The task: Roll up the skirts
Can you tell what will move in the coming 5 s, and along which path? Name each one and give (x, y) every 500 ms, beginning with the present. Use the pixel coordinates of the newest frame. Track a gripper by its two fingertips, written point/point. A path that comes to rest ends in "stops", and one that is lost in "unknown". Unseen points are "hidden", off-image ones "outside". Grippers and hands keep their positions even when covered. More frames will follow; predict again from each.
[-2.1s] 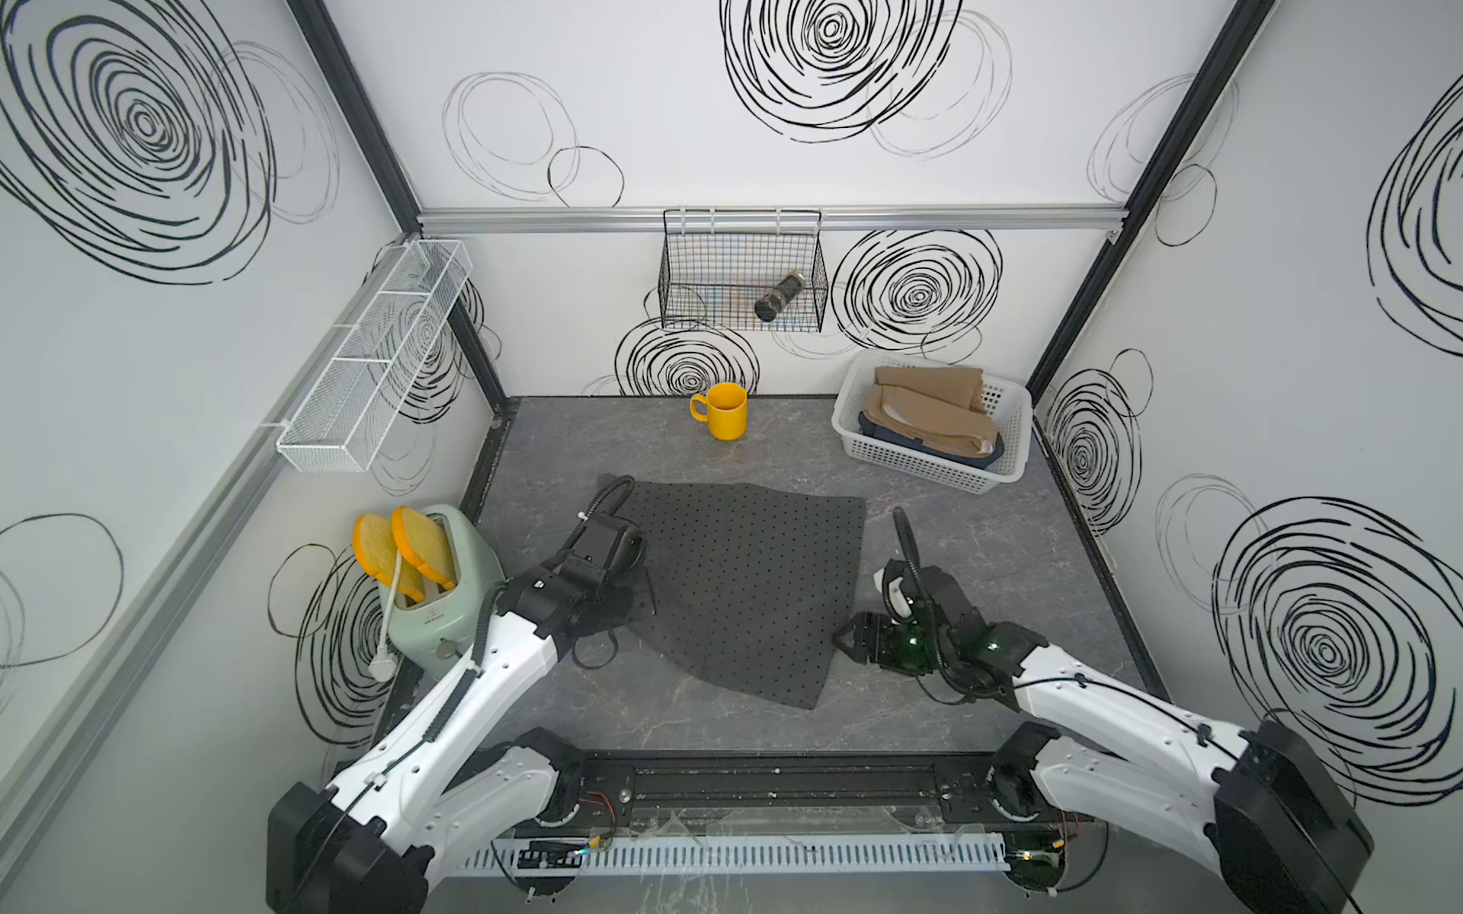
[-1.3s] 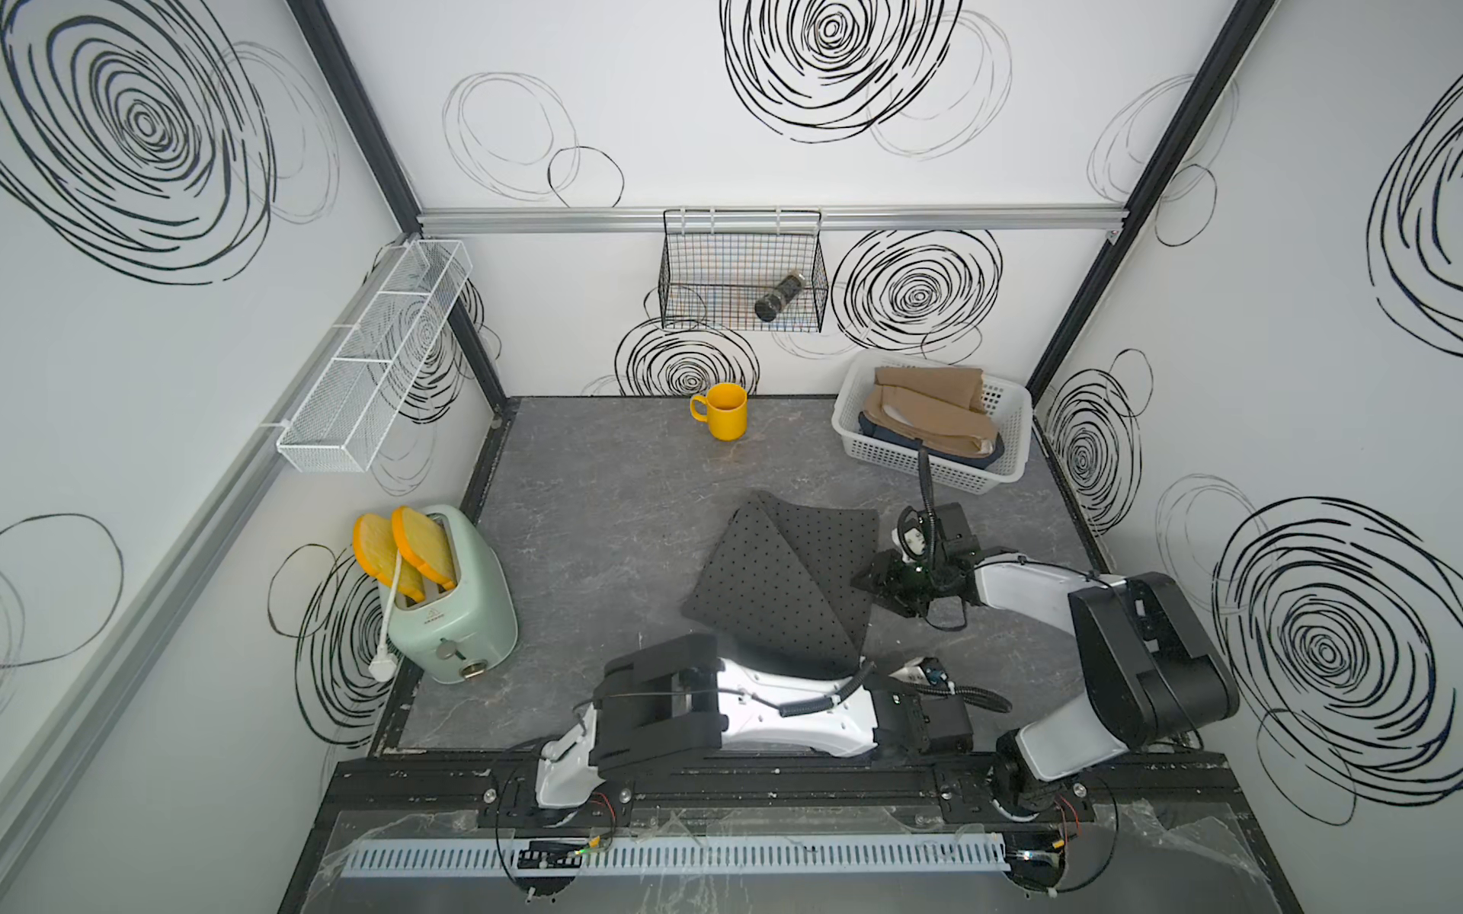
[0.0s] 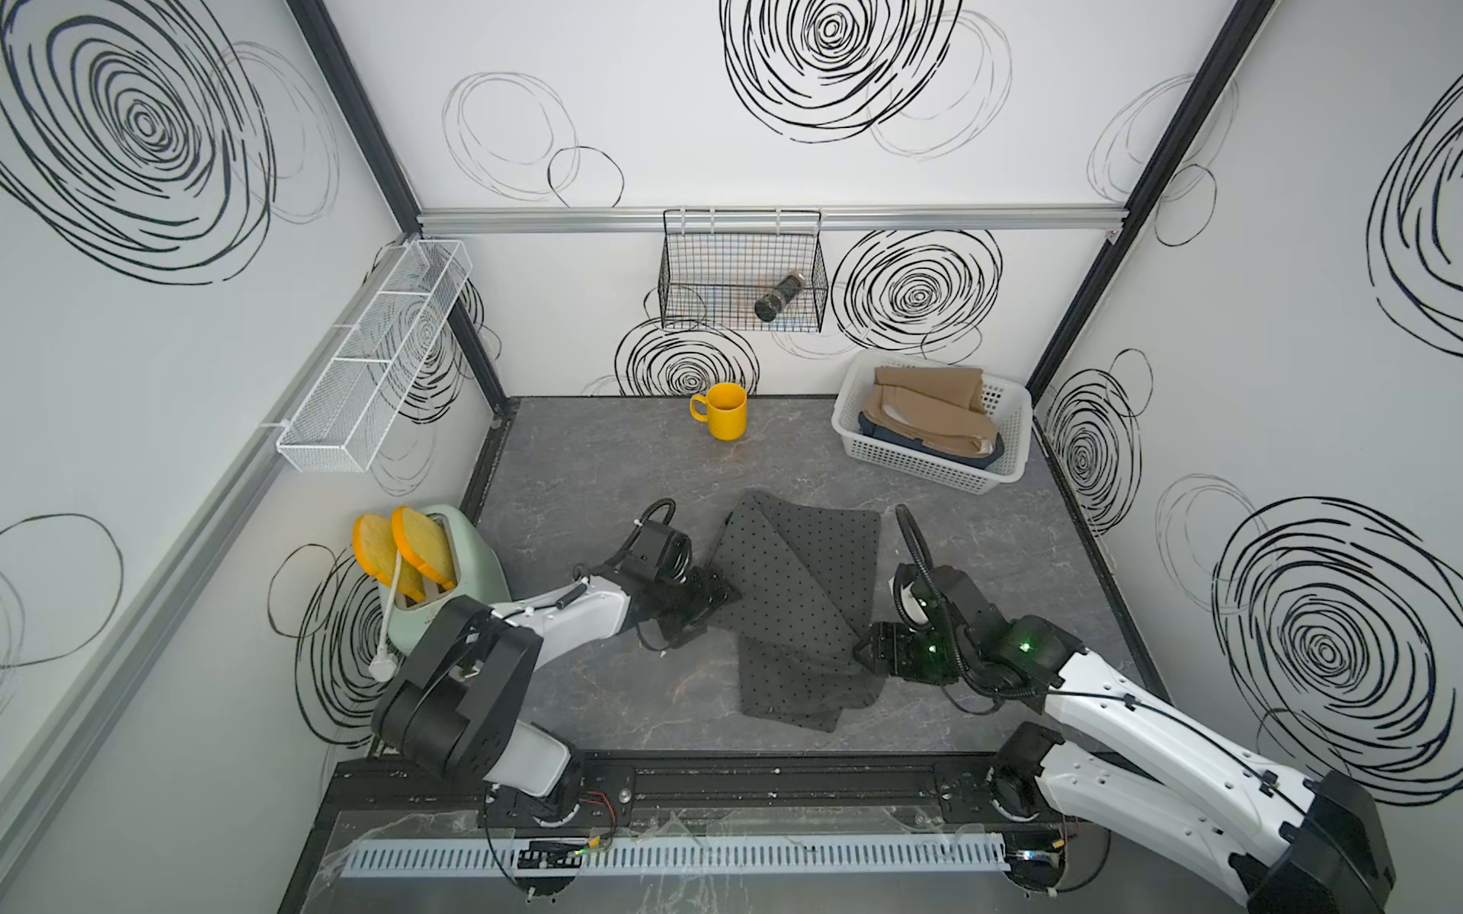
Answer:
left gripper: (738, 599)/(731, 587) (716, 587)/(711, 577) (717, 510)/(714, 501) (748, 464)/(747, 455) (861, 528)/(872, 520) (849, 532)/(861, 514) (804, 598)/(819, 558) (757, 670)/(772, 625) (724, 621)/(722, 584) (669, 563)/(652, 531) (637, 551)/(617, 519)
right gripper: (855, 656)/(866, 635) (849, 686)/(858, 667) (818, 676)/(827, 661) (780, 664)/(790, 649) (815, 698)/(827, 678) (828, 680)/(841, 661) (841, 615)/(853, 598) (839, 590)/(842, 570) (815, 656)/(799, 628) (776, 746)/(746, 714) (766, 735)/(742, 703)

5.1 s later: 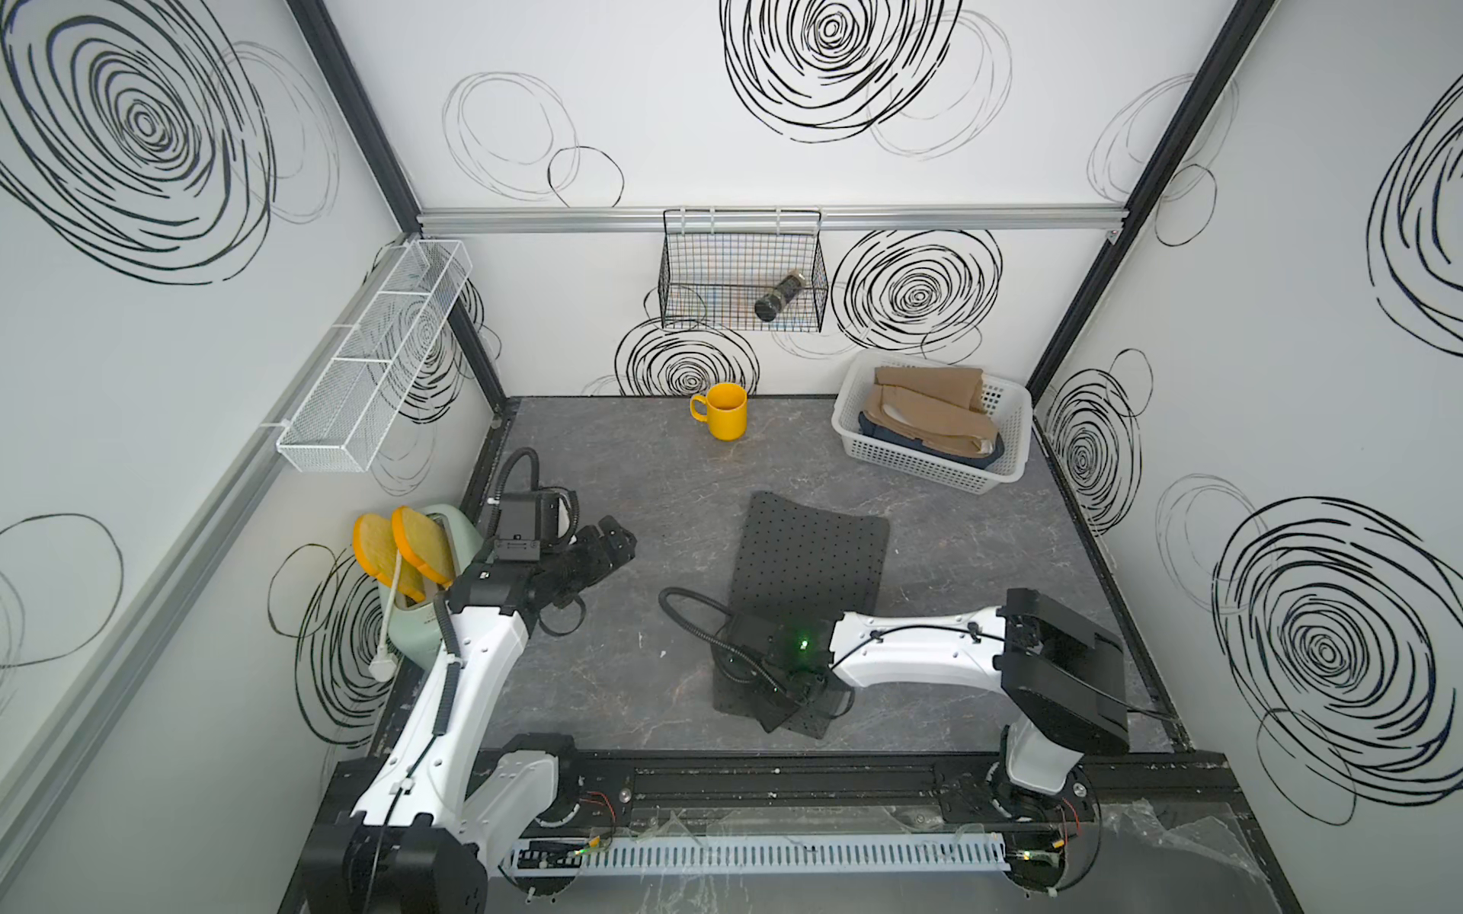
dark gray dotted skirt: (802, 615) (787, 610) (772, 605) (765, 603) (765, 603) (764, 591) (760, 579) stops
left gripper: (633, 551)/(613, 519) (648, 581)/(624, 553) (664, 612)/(635, 587) (679, 646)/(654, 623) (683, 666)/(670, 650) (686, 636)/(681, 625) (696, 595)/(697, 584) (710, 584)/(720, 577) (723, 582)/(738, 575) stops
right gripper: (766, 731)/(743, 699) (729, 700)/(720, 674) (691, 668)/(697, 648) (714, 630)/(724, 613) (771, 609)/(779, 593) (795, 610)/(792, 591) (782, 612)/(769, 590) (748, 611)/(744, 591) (755, 613)/(753, 595) (785, 624)/(781, 606) (753, 619)/(754, 601)

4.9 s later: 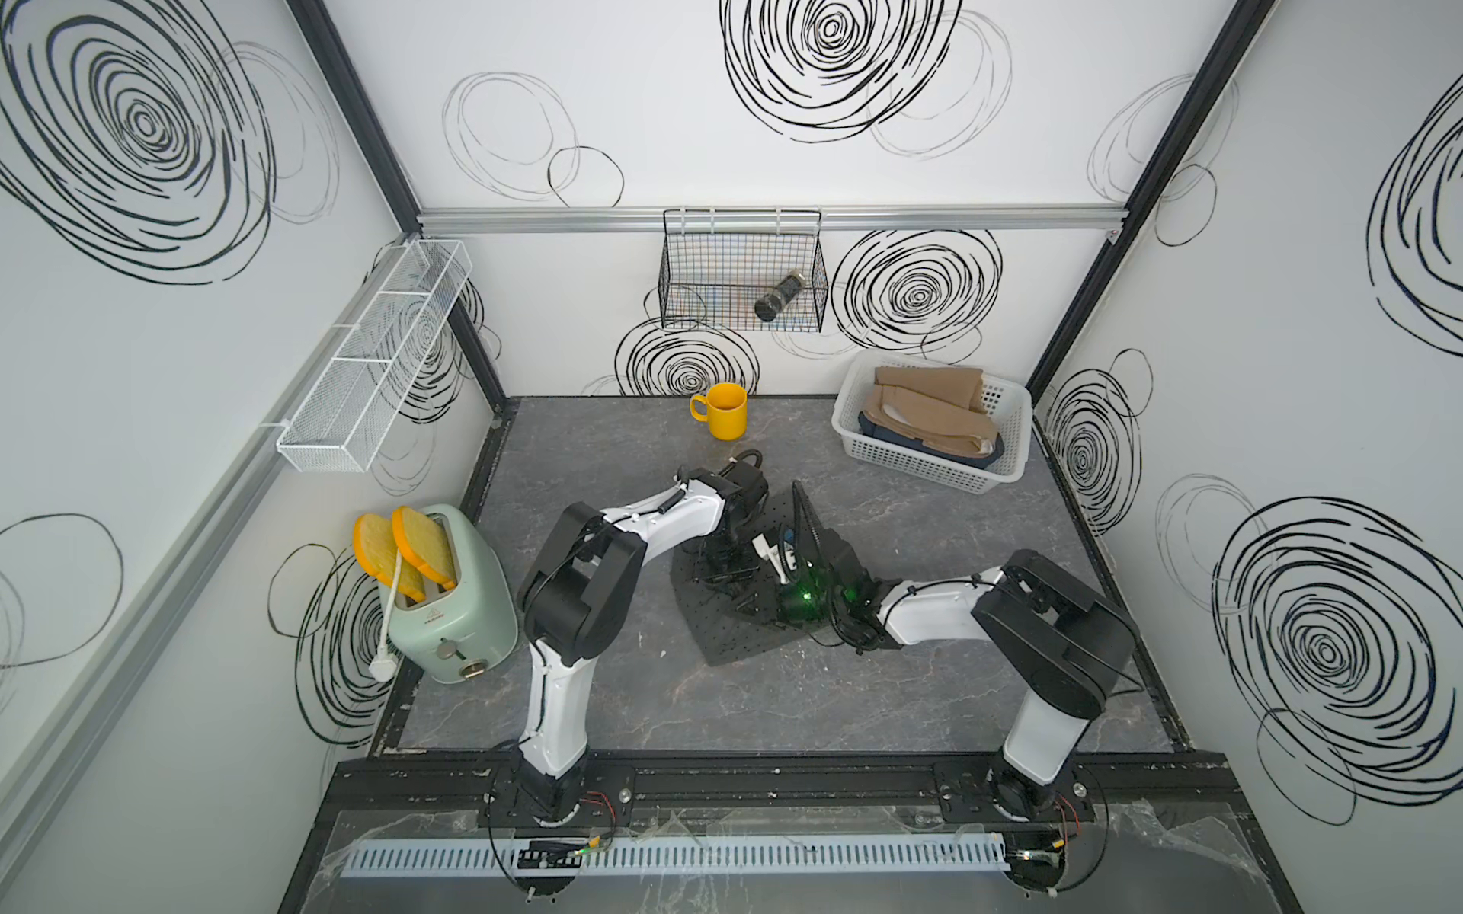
left gripper: (731, 580)/(747, 574) (732, 577)/(749, 570) (738, 553)/(761, 546) (741, 574)/(761, 567) (743, 570)/(764, 562) (747, 563)/(769, 554) (716, 564)/(717, 529) (714, 588)/(702, 558) (711, 568)/(708, 553) (716, 573)/(728, 560) (725, 576)/(739, 564)
right gripper: (752, 615)/(752, 596) (757, 634)/(760, 616) (759, 640)/(766, 624) (764, 617)/(765, 595) (748, 620)/(753, 602) (751, 625)/(758, 609) (748, 637)/(757, 621) (746, 645)/(755, 629) (749, 653)/(758, 637) (767, 652)/(773, 632) (778, 635)/(779, 613)

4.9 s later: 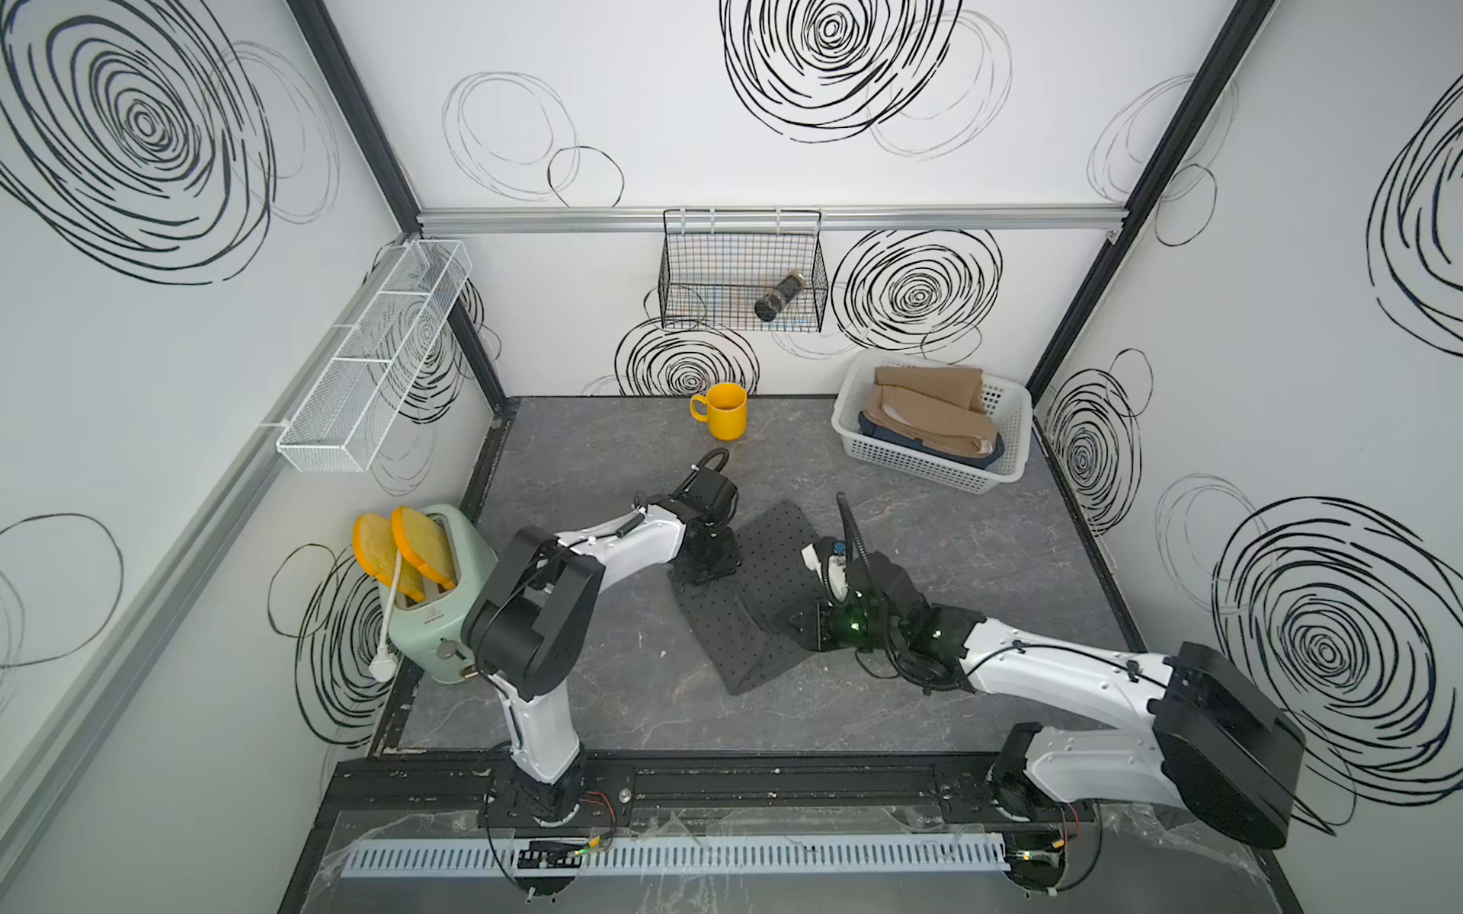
dark gray dotted skirt: (768, 596) (768, 596) (768, 596) (768, 596) (773, 593) (787, 582) (792, 580) (798, 578) (802, 576) (809, 578) (795, 583)
left gripper: (725, 576)/(738, 564) (725, 571)/(735, 554) (711, 549)/(699, 513) (713, 622)/(695, 592) (715, 615)/(708, 599) (745, 569)/(752, 558) (775, 570)/(785, 560) (806, 571)/(819, 562) (830, 569)/(848, 562) (821, 567)/(837, 558) (822, 563)/(843, 547)
right gripper: (795, 640)/(793, 615) (739, 624)/(748, 610) (741, 624)/(750, 610) (743, 624)/(752, 610) (743, 624)/(752, 610) (760, 627)/(767, 611) (788, 614)/(797, 599) (815, 601)/(827, 586) (834, 590)/(848, 576) (827, 603)/(832, 585) (821, 622)/(827, 605)

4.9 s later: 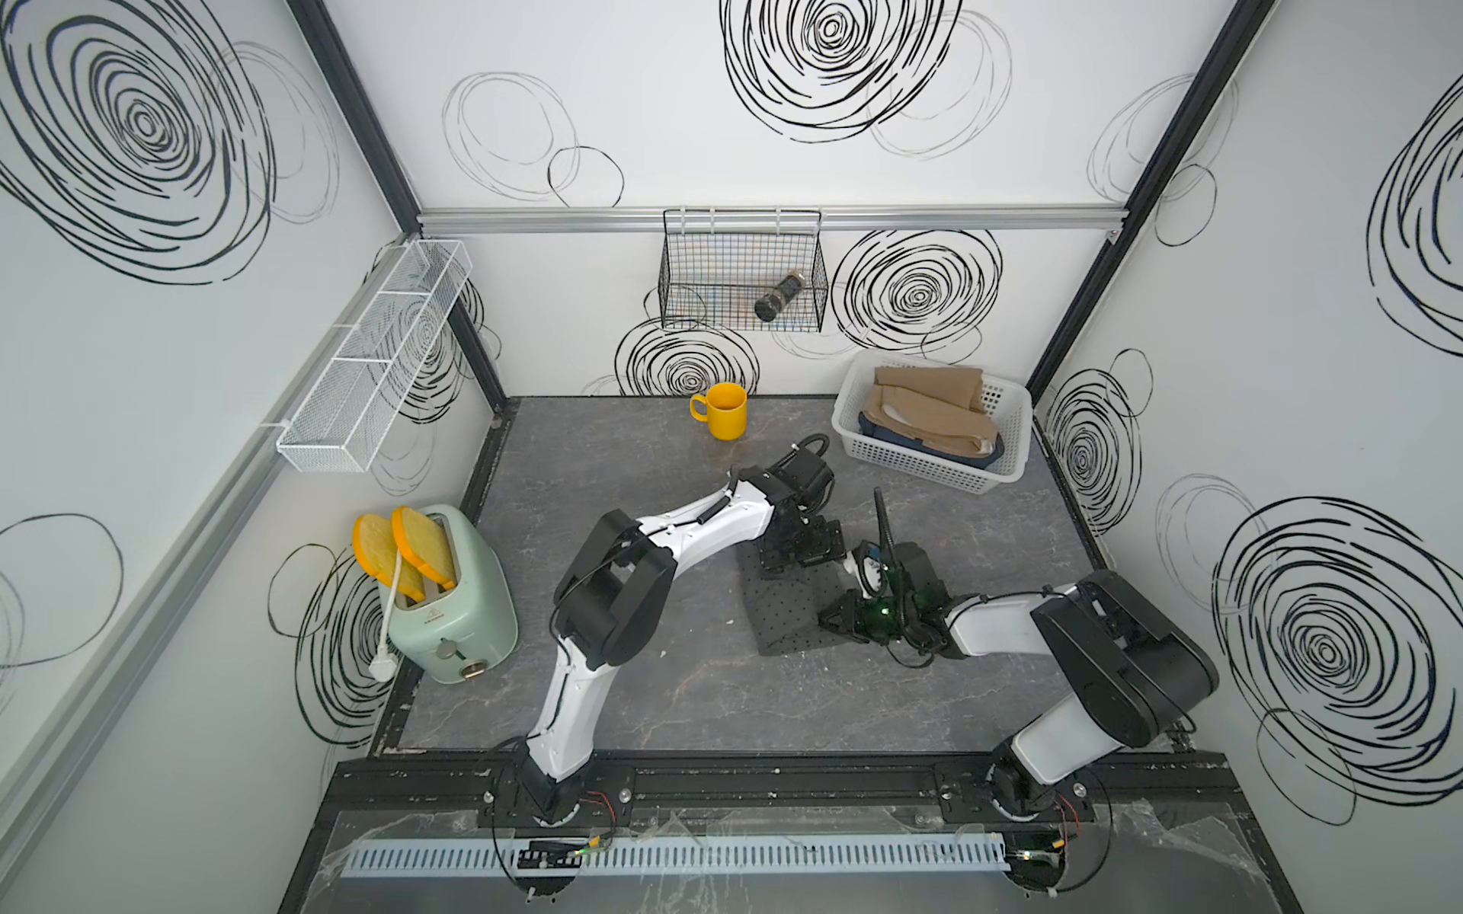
left gripper: (823, 564)/(844, 548) (817, 557)/(838, 541) (808, 545)/(827, 529) (786, 562)/(787, 541) (768, 583)/(757, 562) (771, 593)/(774, 582) (795, 585)/(805, 576) (827, 579)/(839, 572) (836, 583)/(850, 577) (833, 585)/(847, 578) (815, 585)/(831, 578)
right gripper: (818, 624)/(825, 608) (837, 607)/(837, 583) (807, 595)/(816, 574) (806, 606)/(815, 588) (805, 608)/(814, 593) (799, 583)/(808, 569) (812, 583)/(818, 568) (837, 592)/(841, 575) (852, 586)/(860, 567) (836, 597)/(849, 584) (812, 614)/(822, 600)

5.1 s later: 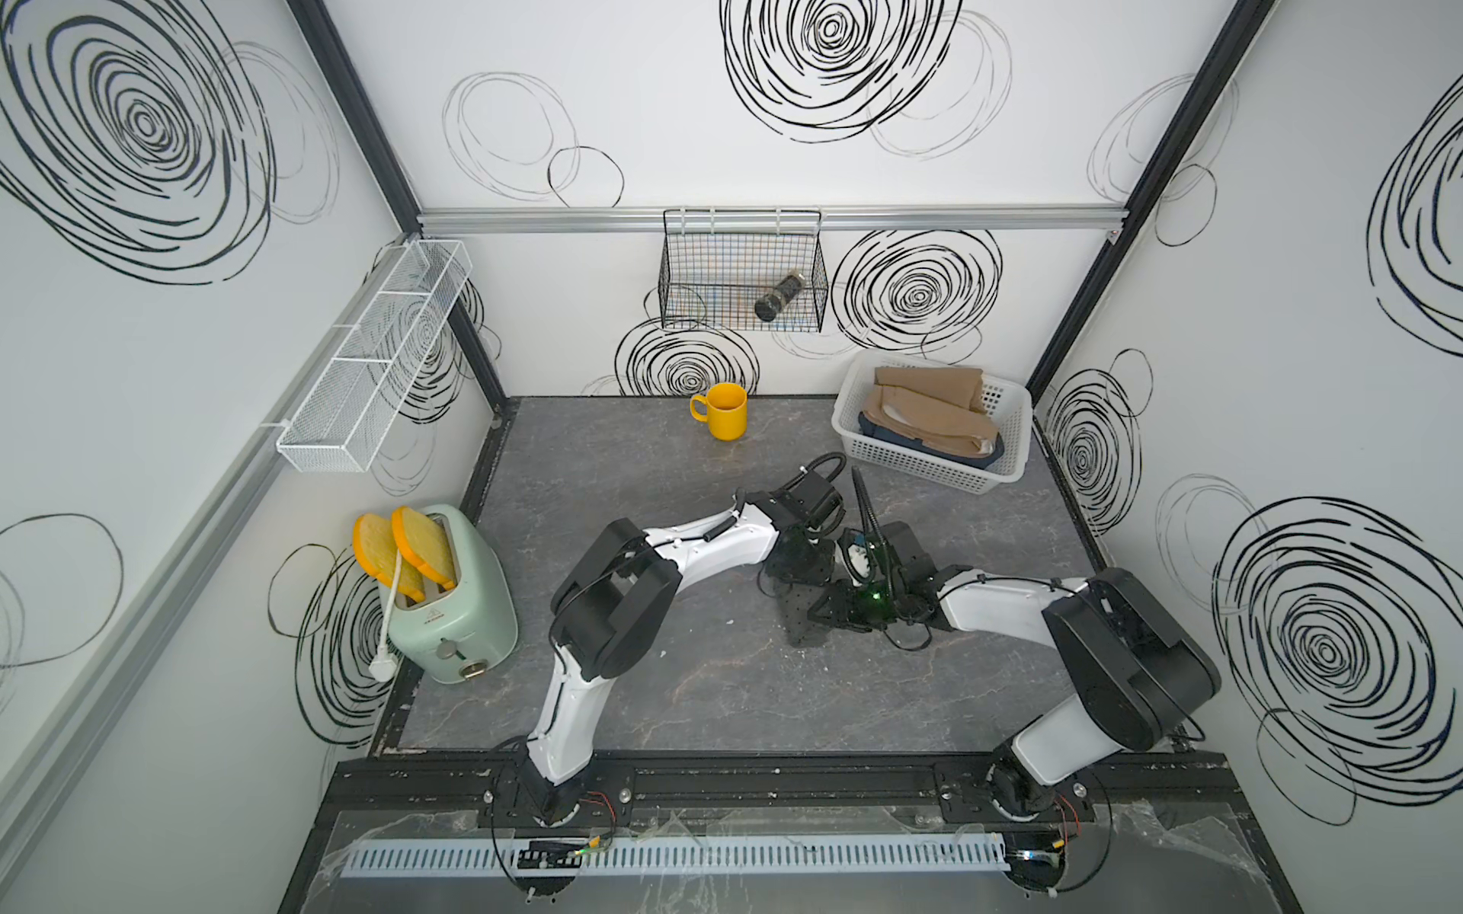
dark gray dotted skirt: (805, 578) (798, 578) (799, 578) (806, 578) (803, 587) (783, 579) (830, 529) (923, 405) (941, 380) stops
left gripper: (812, 585)/(827, 578) (781, 542)/(800, 537) (795, 530)/(817, 527) (804, 532)/(827, 530) (801, 538)/(824, 536) (777, 530)/(798, 524) (733, 488)/(729, 459) (752, 520)/(748, 480) stops
right gripper: (807, 617)/(816, 603) (805, 617)/(814, 603) (801, 619)/(810, 605) (815, 603)/(826, 587) (796, 582)/(806, 568) (778, 575)/(787, 562) (831, 536)/(840, 522) (925, 425)/(933, 408) (944, 402)/(951, 382) (942, 405)/(949, 383) (953, 412)/(960, 390)

